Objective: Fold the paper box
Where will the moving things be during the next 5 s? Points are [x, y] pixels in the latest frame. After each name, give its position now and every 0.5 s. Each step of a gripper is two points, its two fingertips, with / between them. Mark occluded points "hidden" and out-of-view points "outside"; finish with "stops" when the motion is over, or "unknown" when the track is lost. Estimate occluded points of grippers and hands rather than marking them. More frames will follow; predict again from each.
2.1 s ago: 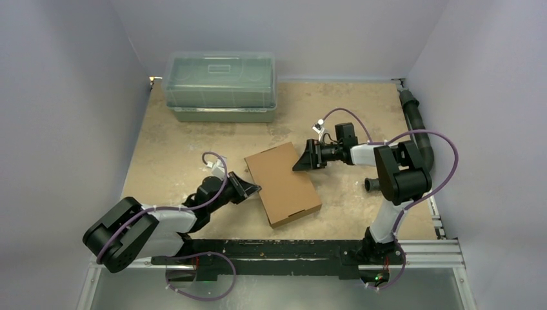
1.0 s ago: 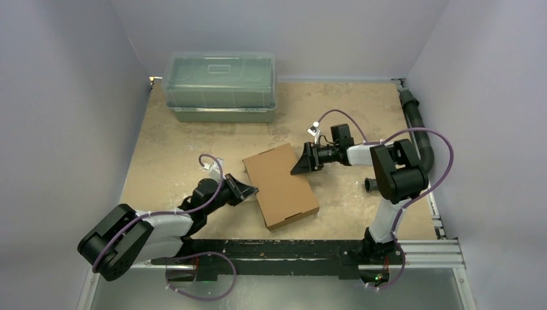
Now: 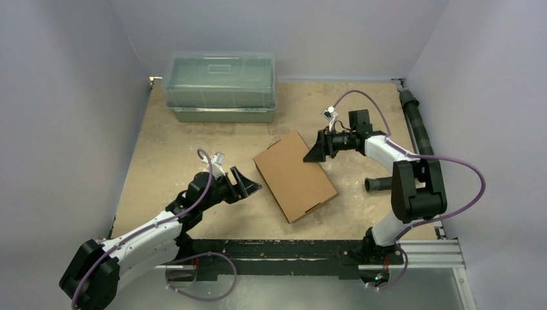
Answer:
brown cardboard box: [295, 176] [307, 165] [318, 153] [329, 141] [327, 140] [326, 140] [326, 140] [326, 140] [325, 140] [321, 142] [314, 147]
robot's left gripper: [248, 190]/[260, 186] [246, 193]/[259, 189] [245, 195]/[258, 191] [245, 195]/[258, 191] [244, 194]/[257, 191] [245, 193]/[258, 189] [246, 184]/[260, 180] [249, 181]/[261, 176] stops
robot's right gripper: [304, 158]/[311, 154] [311, 147]/[320, 140] [323, 127]/[336, 116] [318, 130]/[335, 114] [312, 131]/[329, 116] [323, 129]/[340, 117] [340, 127]/[353, 121] [338, 129]/[347, 126] [335, 131]/[342, 128] [327, 133]/[334, 130] [319, 139]/[325, 134]

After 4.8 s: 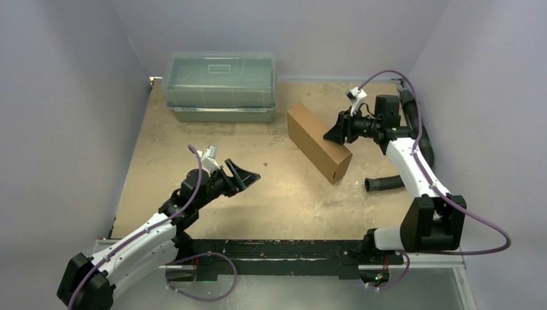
brown cardboard box: [320, 143] [308, 152] [297, 163] [289, 174] [288, 174] [285, 171] [276, 164] [268, 160] stops
robot's left gripper: [248, 180]/[259, 176] [245, 174]/[256, 169] [245, 172]/[256, 169] [275, 182]/[292, 185] [310, 186]/[323, 203] [310, 185]/[318, 196] [277, 178]/[283, 183] [227, 141]/[255, 147] [190, 131]/[215, 126] [191, 125]/[216, 124] [193, 126]/[217, 125]
robot's right gripper: [324, 136]/[330, 132] [313, 145]/[318, 139] [312, 156]/[316, 145] [332, 157]/[344, 141] [346, 145]/[361, 133] [348, 145]/[363, 133] [348, 145]/[362, 134] [351, 140]/[368, 129] [361, 121]/[383, 112] [368, 115]/[393, 112] [368, 117]/[394, 113]

